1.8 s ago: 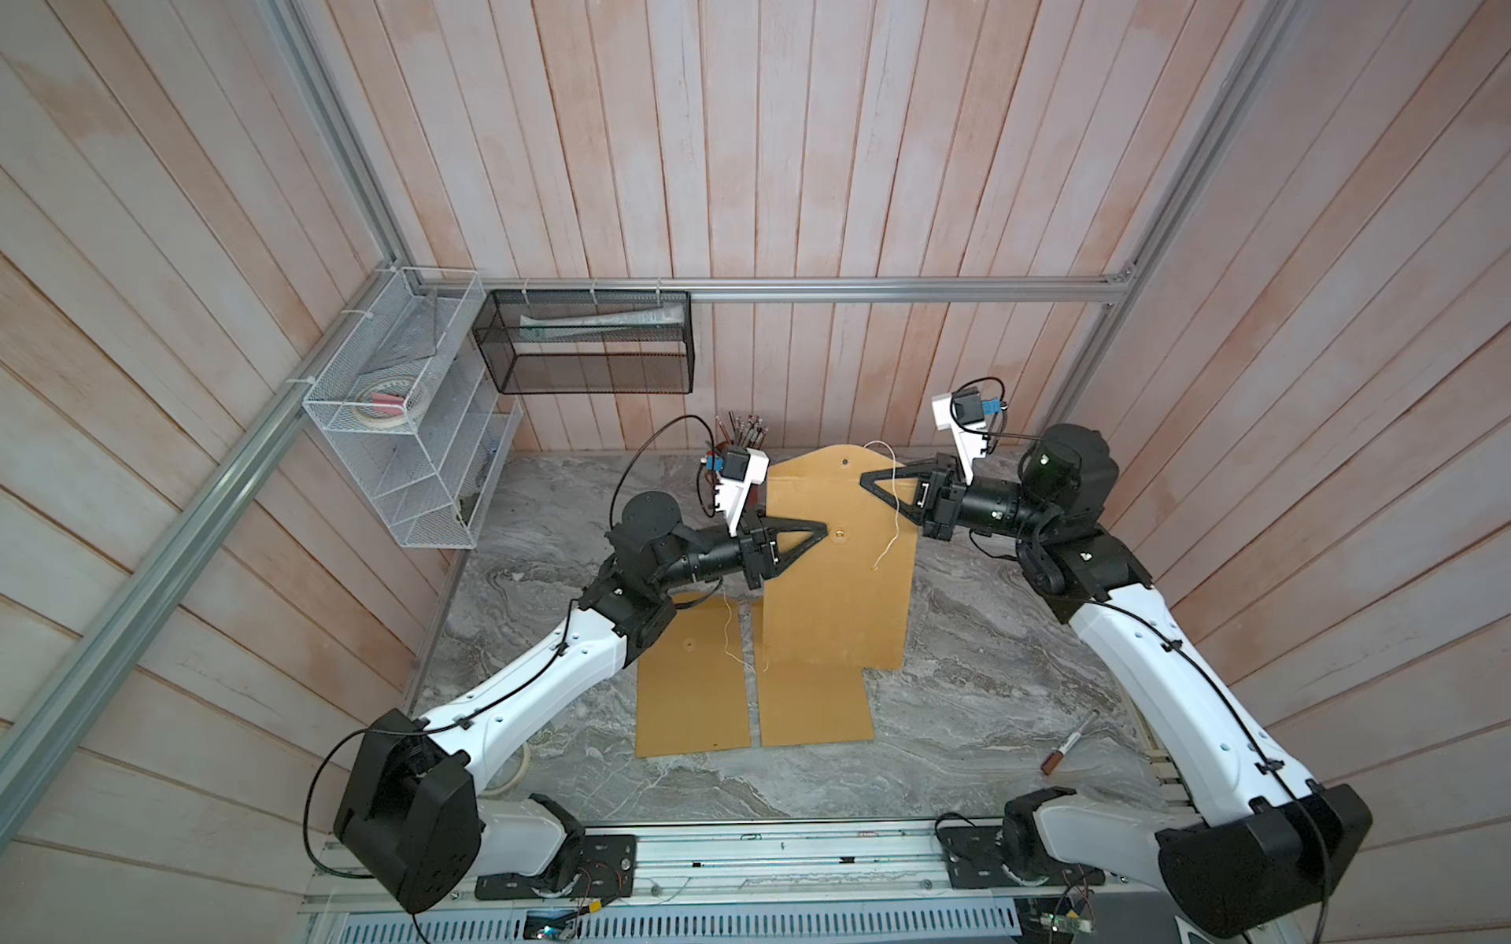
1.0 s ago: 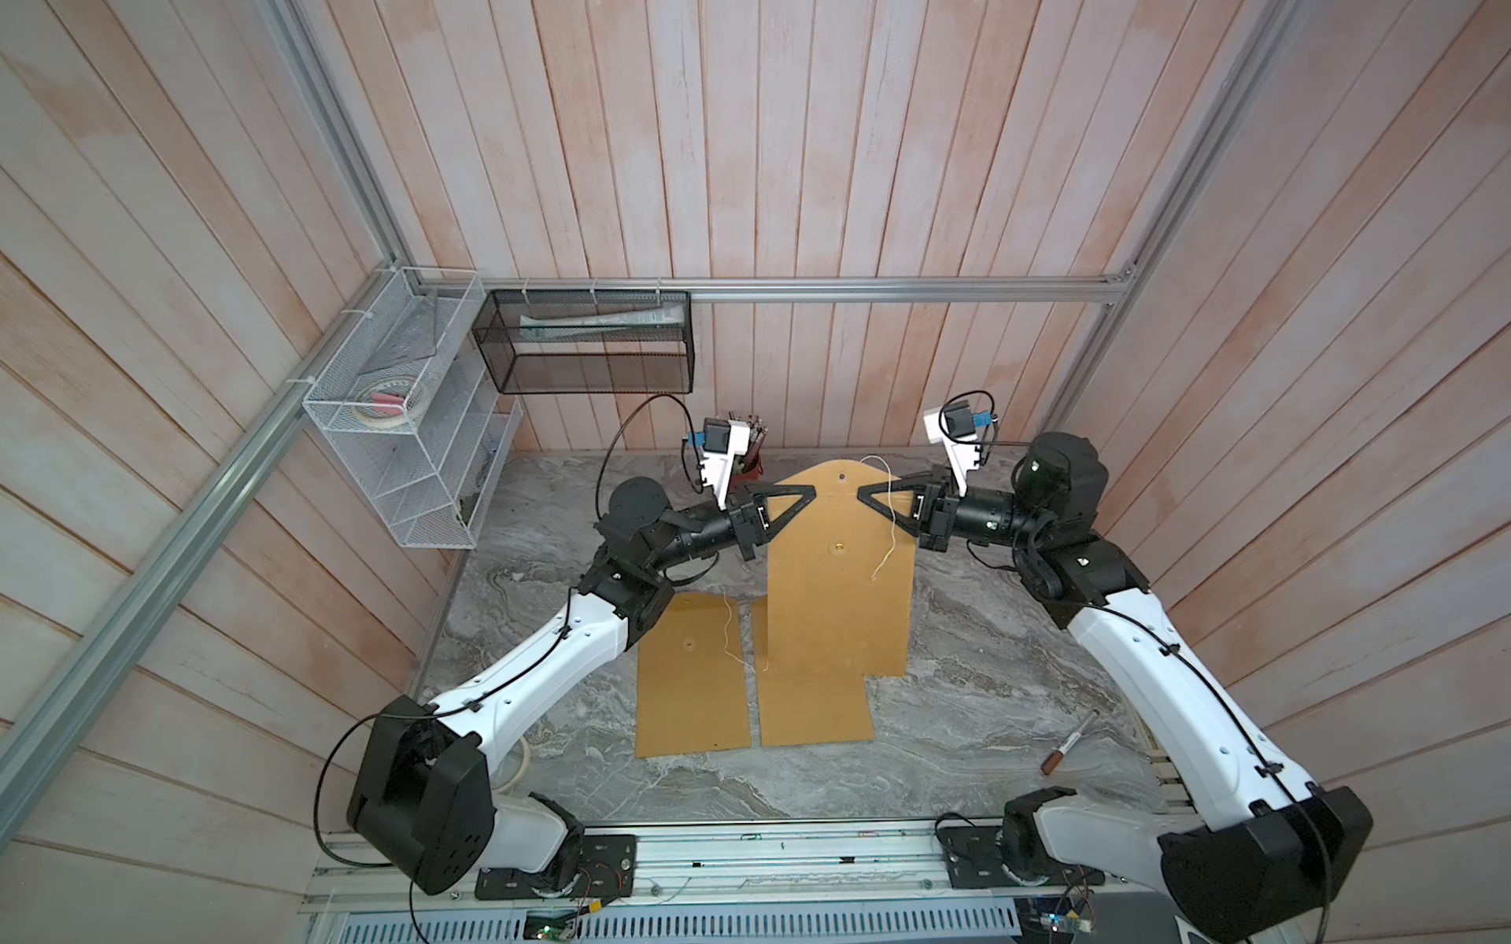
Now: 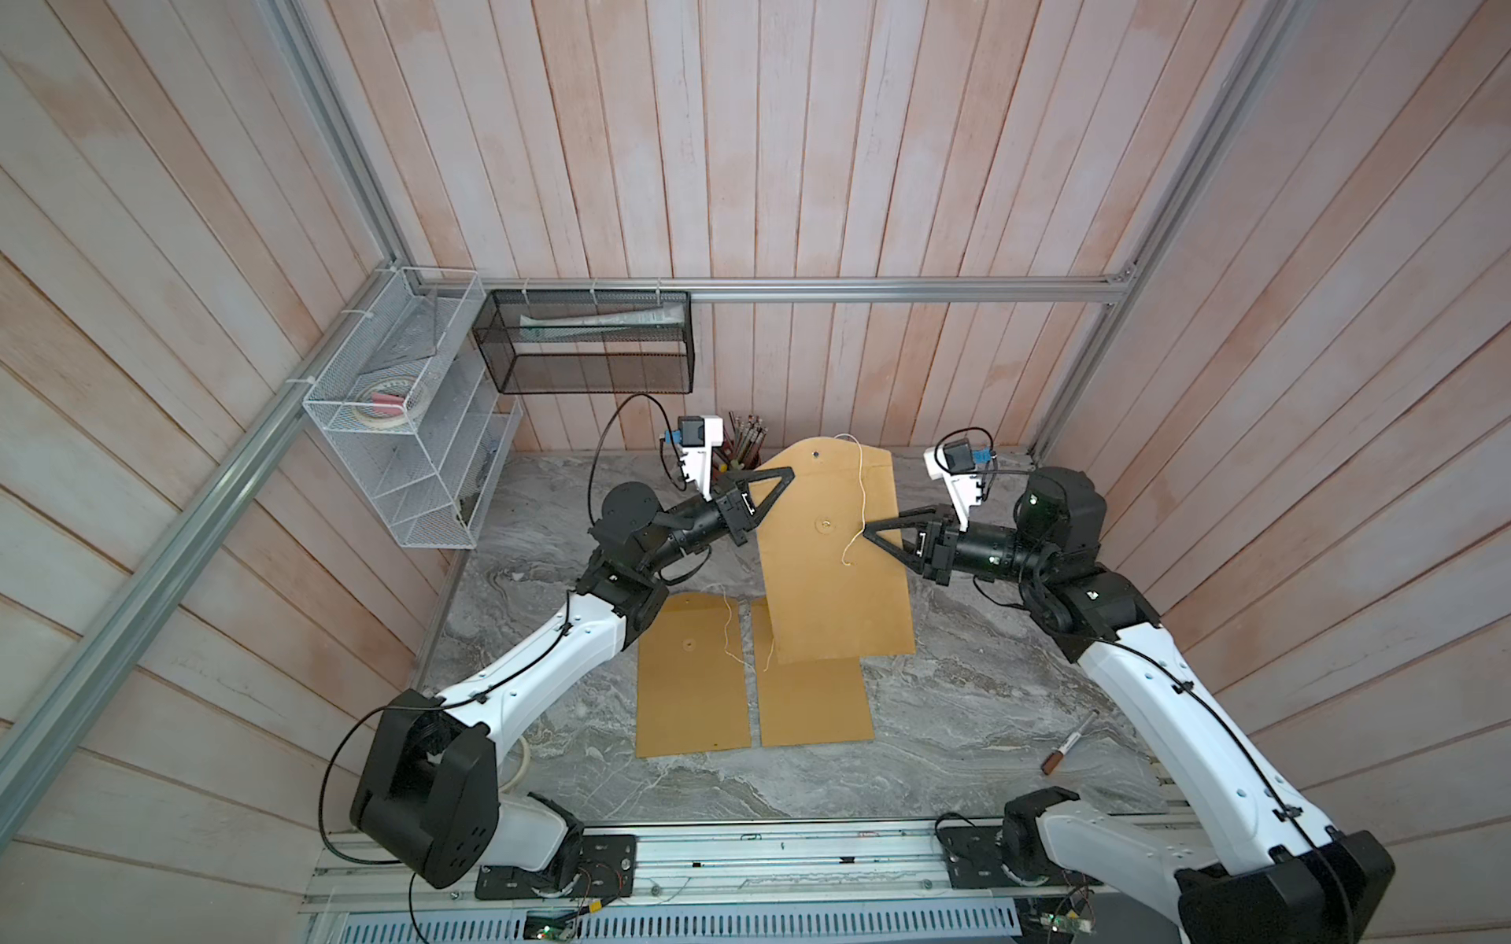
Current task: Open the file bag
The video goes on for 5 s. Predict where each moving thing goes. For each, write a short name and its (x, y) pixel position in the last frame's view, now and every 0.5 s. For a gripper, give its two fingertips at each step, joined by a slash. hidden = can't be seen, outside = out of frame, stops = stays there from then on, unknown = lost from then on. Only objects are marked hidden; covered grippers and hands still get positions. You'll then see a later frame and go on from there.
brown paper file bag: (833, 550) (833, 555) (888, 550) (911, 591) (921, 628) (921, 641) stops
robot's left gripper: (790, 472)/(790, 472) (784, 472)/(788, 474) (750, 483)/(765, 486) (728, 503)/(743, 506) (720, 505)/(736, 508) (719, 505)/(736, 508) (718, 512)/(734, 514) stops
robot's right gripper: (865, 530)/(868, 525) (869, 530)/(869, 530) (914, 518)/(914, 518) (927, 554)/(927, 554) (933, 595)/(934, 595) (932, 609)/(932, 609) (933, 613)/(934, 613) (936, 615)/(936, 616) (934, 616)/(935, 616) (935, 616)/(941, 618) (937, 616)/(951, 620)

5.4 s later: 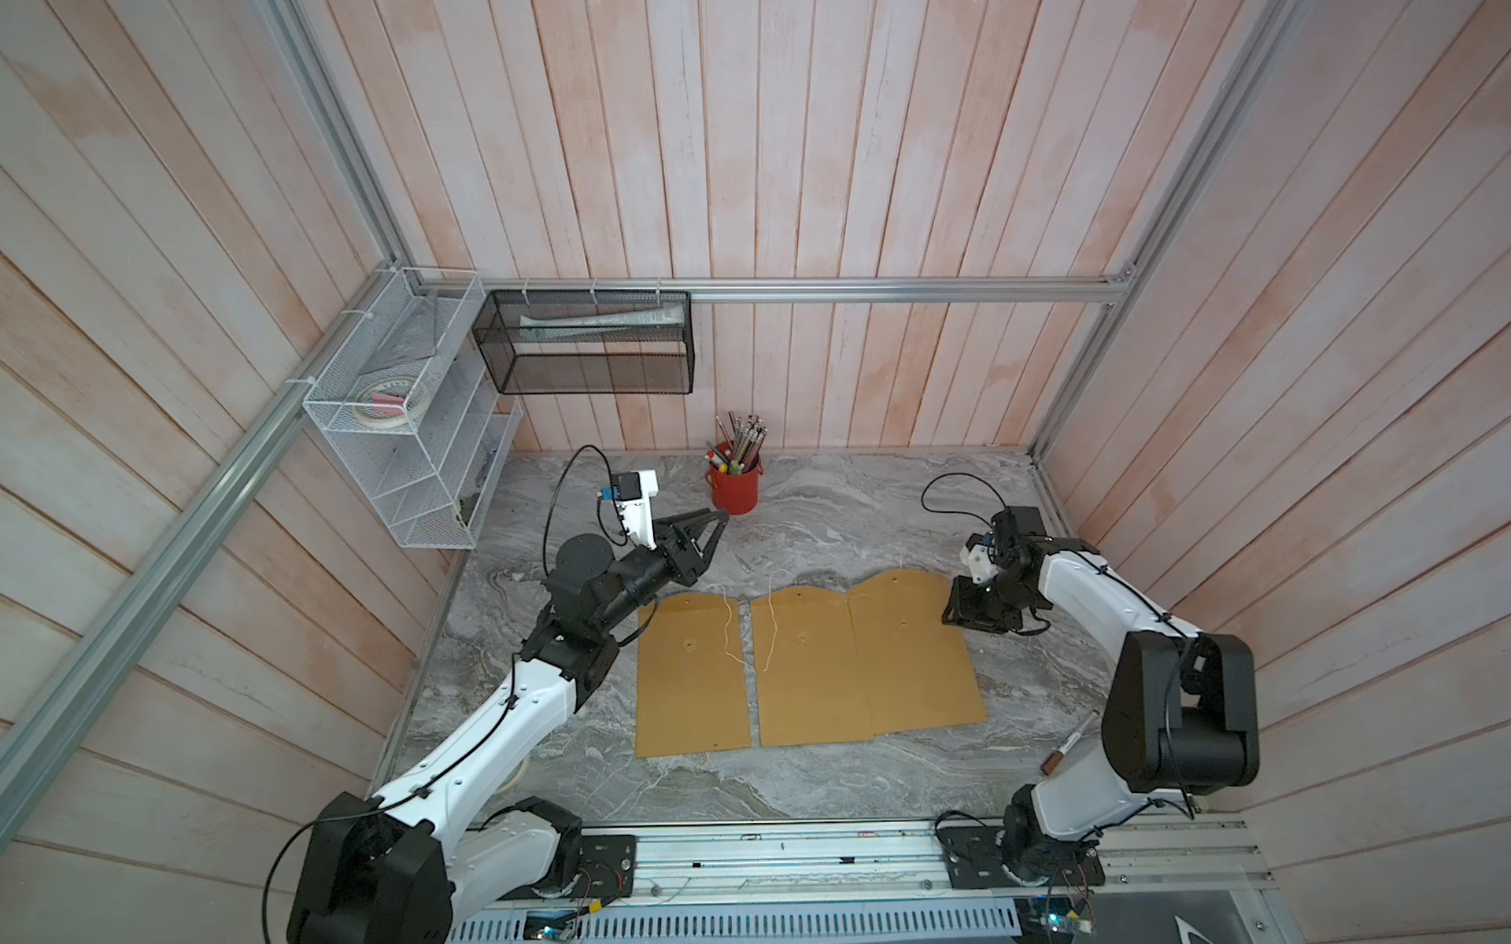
robot's left gripper: (710, 512)/(726, 514) (710, 513)/(726, 515) (689, 528)/(717, 529) (640, 569)/(689, 559) (587, 578)/(643, 561) (543, 585)/(603, 569) (539, 579)/(597, 566) (548, 576)/(606, 568) stops
robot's right gripper: (944, 620)/(963, 625) (954, 610)/(968, 613) (933, 611)/(936, 611) (907, 604)/(955, 615) (913, 581)/(961, 591) (916, 563)/(963, 568) (932, 543)/(984, 543) (950, 543)/(1007, 546) (970, 562)/(1030, 571) (975, 577)/(1034, 590) (973, 568)/(1032, 577)

